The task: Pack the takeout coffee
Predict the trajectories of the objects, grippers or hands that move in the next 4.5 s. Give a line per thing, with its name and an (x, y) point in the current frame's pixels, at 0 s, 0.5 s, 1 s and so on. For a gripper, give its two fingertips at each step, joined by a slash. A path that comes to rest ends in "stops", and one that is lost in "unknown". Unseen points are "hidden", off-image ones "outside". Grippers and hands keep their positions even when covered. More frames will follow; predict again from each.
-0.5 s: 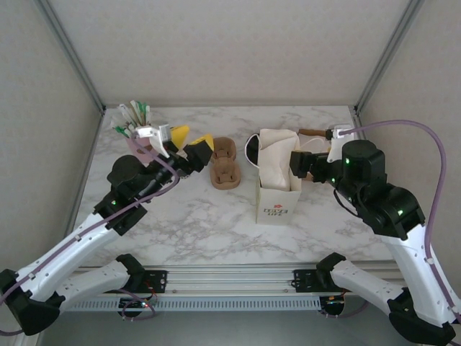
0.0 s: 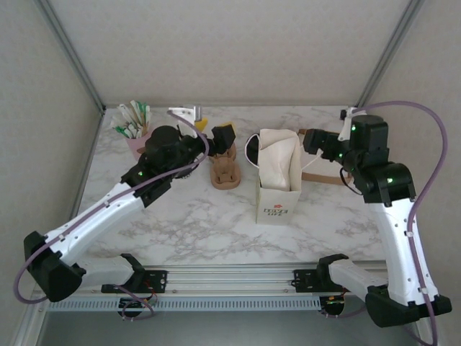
robot's left gripper: (206, 119)/(231, 123) (187, 122)/(212, 121) (154, 158)/(180, 151) (120, 169)/(146, 157) (108, 175)/(133, 164) (114, 175)/(139, 165) (118, 172)/(143, 164) stops
robot's right gripper: (311, 135)/(341, 141) (348, 135)/(371, 153) (344, 169)/(365, 188) (332, 181)/(353, 195) (318, 177)/(343, 185) (313, 170)/(337, 176) (297, 173)/(321, 172) (299, 169)/(323, 169) (303, 166)/(327, 169) (303, 166)/(327, 169)

